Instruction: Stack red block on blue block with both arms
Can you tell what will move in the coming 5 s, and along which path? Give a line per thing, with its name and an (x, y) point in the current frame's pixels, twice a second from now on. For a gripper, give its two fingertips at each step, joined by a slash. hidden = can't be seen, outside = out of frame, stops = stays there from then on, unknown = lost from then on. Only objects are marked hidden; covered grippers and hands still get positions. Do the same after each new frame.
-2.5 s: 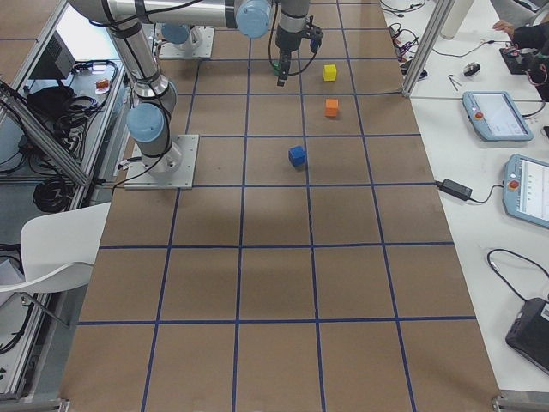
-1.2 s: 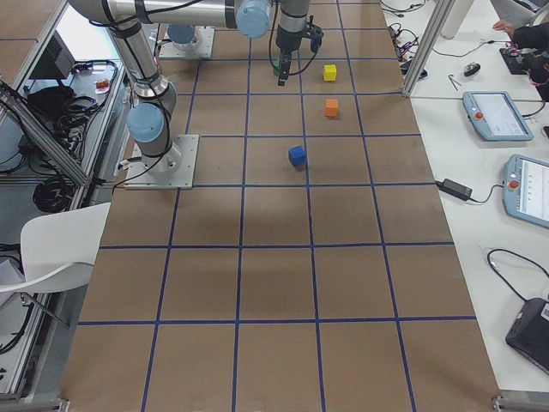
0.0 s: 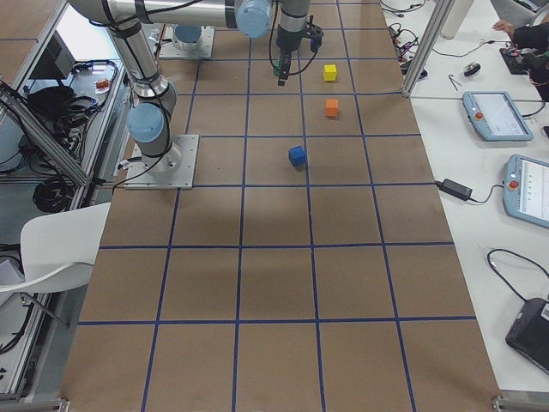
robot's left gripper: (290, 23)/(284, 33) (290, 28)/(284, 38) (290, 32)/(287, 38) (297, 30)/(295, 36) (306, 37)/(306, 44) (301, 65)/(302, 72) (300, 84)/(301, 91) (304, 83)/(305, 92) (315, 51)/(316, 62) outside/(310, 6) outside
robot's right gripper: (282, 68)/(281, 86) (282, 68)/(281, 86) (282, 68)/(281, 86) (282, 68)/(281, 86) (282, 68)/(281, 86) (282, 68)/(281, 86) (282, 68)/(281, 86) (282, 68)/(281, 86) (285, 68)/(284, 85) (297, 73)/(296, 90) (307, 73)/(306, 89)

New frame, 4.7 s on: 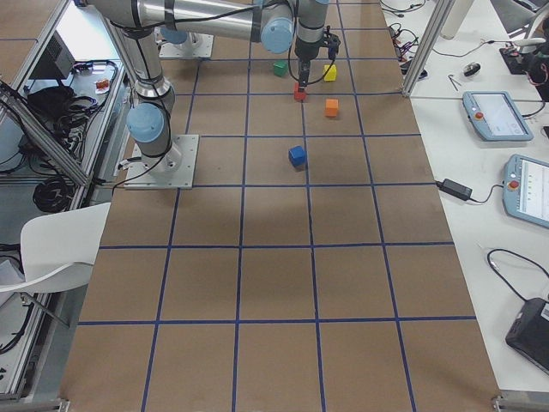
red block: (299, 91) (299, 91) (299, 91) (299, 91) (299, 91) (300, 91) (304, 86) (309, 82) (309, 91) (306, 109) (302, 126)
robot's right gripper: (302, 75)/(301, 92) (308, 72)/(308, 87) (306, 73)/(307, 88) (305, 77)/(307, 92) (303, 81)/(305, 96) (302, 84)/(304, 99) (303, 88)/(304, 96) (311, 78)/(311, 87) (316, 83)/(316, 92) (313, 104)/(315, 114) (304, 127)/(307, 139)

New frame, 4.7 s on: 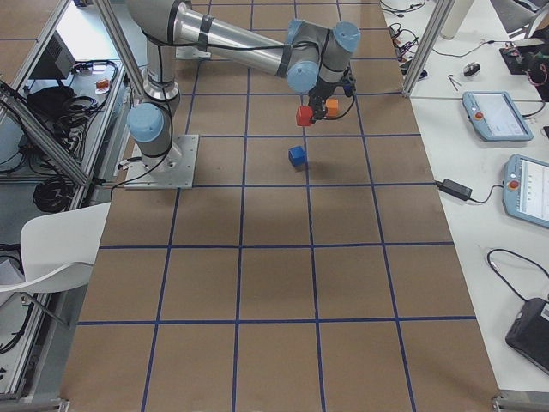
red block: (305, 116) (301, 132) (300, 142) (303, 142) (304, 142) (303, 143) (302, 144) (300, 145) stops
robot's right gripper: (309, 111)/(312, 122) (303, 133)/(307, 144) (303, 136)/(307, 147) (306, 137)/(310, 148) (308, 137)/(312, 147) (307, 139)/(311, 149) (306, 139)/(310, 150) (302, 141)/(306, 151) (302, 140)/(306, 152) (302, 135)/(308, 153) (302, 118)/(307, 136)

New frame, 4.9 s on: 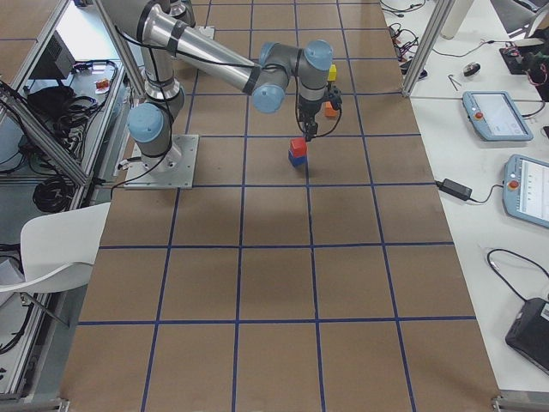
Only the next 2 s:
robot's right gripper: (302, 121)/(307, 139) (302, 85)/(301, 103) (294, 68)/(292, 85) stops

